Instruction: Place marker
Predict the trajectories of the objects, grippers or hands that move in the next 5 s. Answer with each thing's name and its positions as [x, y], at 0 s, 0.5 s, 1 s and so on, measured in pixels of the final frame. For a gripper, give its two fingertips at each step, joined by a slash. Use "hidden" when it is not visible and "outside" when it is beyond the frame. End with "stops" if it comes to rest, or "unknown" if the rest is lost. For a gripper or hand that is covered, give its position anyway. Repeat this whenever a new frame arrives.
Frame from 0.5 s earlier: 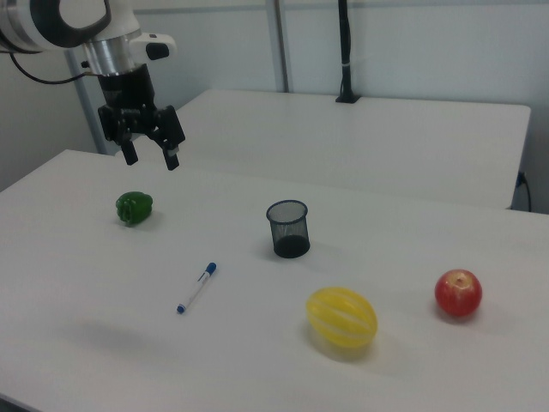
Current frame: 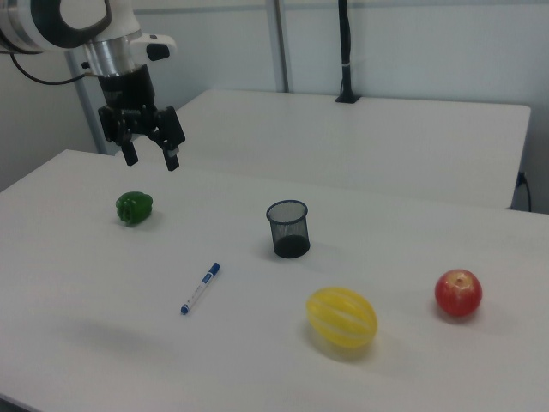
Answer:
blue and white marker: [200, 288] [200, 288] [200, 288] [200, 288] [200, 288] [200, 288] [200, 288] [202, 289] [203, 289] [200, 273] [192, 239]
gripper: [174, 168]/[137, 164] [175, 172]/[135, 168] [183, 193]/[145, 189] [197, 229]/[160, 224] [211, 257]/[175, 252] [224, 276]/[190, 270] [224, 282]/[202, 278] [221, 283]/[208, 281] [217, 283]/[211, 282] [215, 278]/[209, 277] [203, 232]/[197, 231]

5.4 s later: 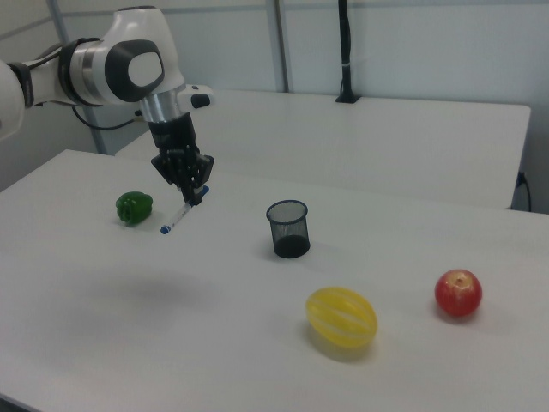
blue and white marker: [185, 209] [198, 197] [230, 173] [257, 162] [275, 170] [289, 179] [291, 192] [292, 203] [292, 214] [292, 223] [292, 223]
gripper: [199, 204]/[193, 203] [210, 193]/[204, 192] [244, 163]/[239, 161] [271, 146]/[265, 144] [289, 151]/[283, 149] [300, 171]/[294, 169] [301, 183]/[295, 181] [307, 186]/[288, 179] [309, 186]/[280, 175] [275, 157]/[244, 150] [231, 157]/[202, 152]

